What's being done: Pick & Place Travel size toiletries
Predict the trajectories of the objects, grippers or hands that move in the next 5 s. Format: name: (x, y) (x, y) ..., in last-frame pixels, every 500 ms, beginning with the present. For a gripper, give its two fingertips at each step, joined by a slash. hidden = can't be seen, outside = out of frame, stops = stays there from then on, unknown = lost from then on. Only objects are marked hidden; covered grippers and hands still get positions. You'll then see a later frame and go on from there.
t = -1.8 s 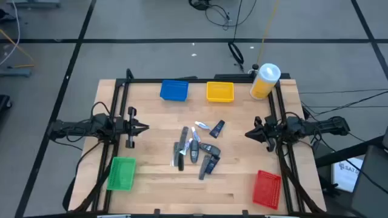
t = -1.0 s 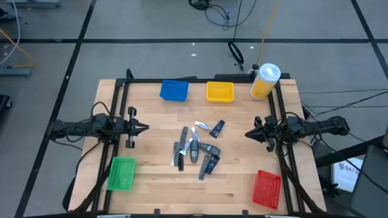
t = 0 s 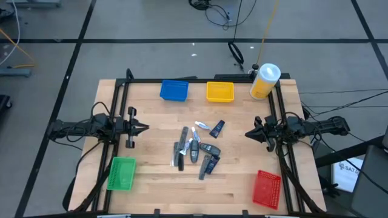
dark navy tube: (217, 128) (217, 128) (217, 128) (217, 128) (217, 128) (217, 128) (217, 113) (218, 94) stops
robot's left gripper: (150, 127)/(150, 128) (150, 127)/(150, 128) (150, 127)/(150, 128) (150, 127)/(150, 128) (150, 127)/(150, 128) (150, 123)/(150, 124) (152, 123)/(152, 124) (156, 120)/(157, 120) (160, 121)/(161, 122) (162, 122)/(162, 123) (180, 125)/(180, 126)
robot's right gripper: (245, 136)/(245, 136) (245, 131)/(245, 131) (243, 130)/(243, 130) (229, 128)/(230, 126) (216, 130)/(215, 120) (218, 132)/(216, 125) (219, 119)/(220, 116) (222, 88)/(224, 85) (220, 94)/(220, 91) (217, 89)/(220, 82) (212, 137)/(214, 131)

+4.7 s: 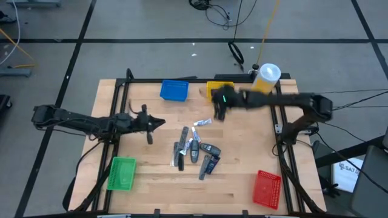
dark gray bottle: (194, 151) (194, 151) (194, 151) (195, 151) (195, 151) (190, 150) hidden hidden hidden (120, 173) (120, 173)
robot's left gripper: (166, 121)/(167, 122) (190, 134)/(190, 136) (200, 149)/(191, 159) (198, 147)/(189, 156) (196, 149)/(192, 155) (171, 148)/(170, 156) (117, 177)/(123, 184) (113, 173)/(120, 177) (113, 168)/(123, 173) (135, 156)/(143, 164) (172, 134)/(175, 144)
robot's right gripper: (212, 106)/(215, 100) (215, 141)/(218, 135) (218, 145)/(220, 140) (218, 145)/(220, 140) (218, 143)/(220, 138) (217, 137)/(219, 132) (214, 128)/(217, 123) (213, 130)/(215, 125) (213, 131)/(215, 126) (213, 131)/(215, 126) (213, 139)/(215, 133)

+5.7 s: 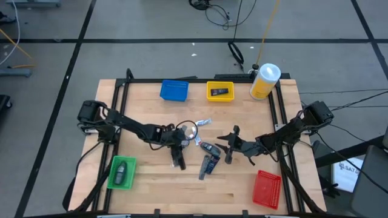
small white toothpaste tube: (184, 142) (186, 139) (194, 134) (201, 133) (207, 133) (210, 131) (209, 132) (208, 133) stops
robot's left gripper: (183, 140)/(185, 148) (184, 140)/(184, 141) (195, 134)/(195, 134) (199, 137)/(199, 137) (195, 133)/(195, 136) (203, 130)/(204, 142) (205, 135)/(205, 138) (203, 137)/(204, 140) (203, 139)/(203, 139) (210, 133)/(211, 140) (209, 130)/(212, 137)
robot's right gripper: (215, 143)/(217, 138) (215, 144)/(217, 138) (209, 138)/(211, 131) (200, 139)/(200, 130) (199, 135)/(199, 134) (201, 132)/(202, 131) (202, 133)/(202, 131) (201, 133)/(202, 129) (201, 136)/(202, 129) (216, 136)/(219, 131) (218, 137)/(221, 132)

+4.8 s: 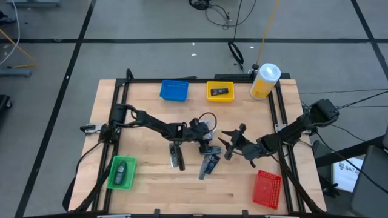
small white toothpaste tube: (202, 122) (202, 122) (202, 122) (202, 122) (202, 122) (202, 122) (202, 122) (202, 122) (204, 121) (211, 115) (217, 109)
small white toothpaste tube: (207, 136) (207, 135) (199, 123) (176, 92) stops
robot's left gripper: (209, 130)/(213, 138) (209, 131)/(210, 134) (199, 124)/(199, 124) (174, 89)/(174, 90) (172, 91)/(172, 93) (174, 84)/(176, 91) (192, 119)/(192, 126) (192, 122)/(195, 127) (182, 119)/(185, 123) (177, 117)/(181, 120) (178, 118)/(181, 122)
robot's right gripper: (218, 137)/(221, 132) (218, 140)/(221, 134) (218, 141)/(221, 135) (219, 136)/(222, 131) (219, 134)/(223, 129) (217, 136)/(219, 130) (212, 141)/(211, 133) (218, 130)/(220, 121) (203, 124)/(205, 115) (202, 126)/(202, 117) (207, 120)/(207, 119)

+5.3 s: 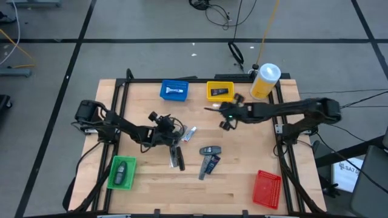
small white toothpaste tube: (221, 106) (217, 115) (214, 123) (212, 127) (210, 127) hidden hidden (175, 96) stops
robot's left gripper: (172, 114)/(175, 117) (162, 110)/(166, 113) (197, 124)/(196, 131) (211, 125)/(211, 135) (211, 127)/(211, 129) (194, 108)/(194, 110) (170, 83)/(171, 85) (174, 89)/(177, 92) (178, 91)/(181, 98) (186, 129)/(185, 136) (184, 133)/(184, 138)
robot's right gripper: (223, 109)/(223, 107) (229, 112)/(230, 111) (213, 127)/(213, 126) (212, 127)/(212, 126) (212, 128)/(212, 126) (211, 134)/(213, 127) (210, 134)/(213, 128) (210, 134)/(213, 128) (209, 139)/(210, 132) (216, 164)/(215, 157) (219, 183)/(219, 177)

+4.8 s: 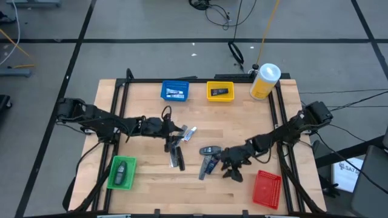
dark gray bottle: (210, 150) (210, 147) (210, 145) (210, 142) (209, 140) stops
dark navy tube: (212, 164) (212, 162) (212, 160) (212, 159) (210, 149) (210, 145) stops
robot's left gripper: (184, 131)/(185, 137) (183, 139)/(184, 144) (184, 142)/(184, 146) (185, 148)/(184, 153) (186, 150)/(185, 155) (201, 154)/(200, 160) (202, 160)/(201, 165) (200, 157)/(199, 162) (201, 170)/(199, 175) (195, 171)/(195, 171) (196, 171)/(196, 171)
robot's right gripper: (222, 178)/(221, 172) (212, 188)/(211, 183) (209, 154)/(211, 150) (213, 171)/(212, 167) (206, 147)/(207, 143) (203, 174)/(203, 170) (214, 169)/(215, 164) (209, 182)/(209, 177) (214, 171)/(215, 166) (215, 165)/(220, 159) (216, 166)/(221, 161)

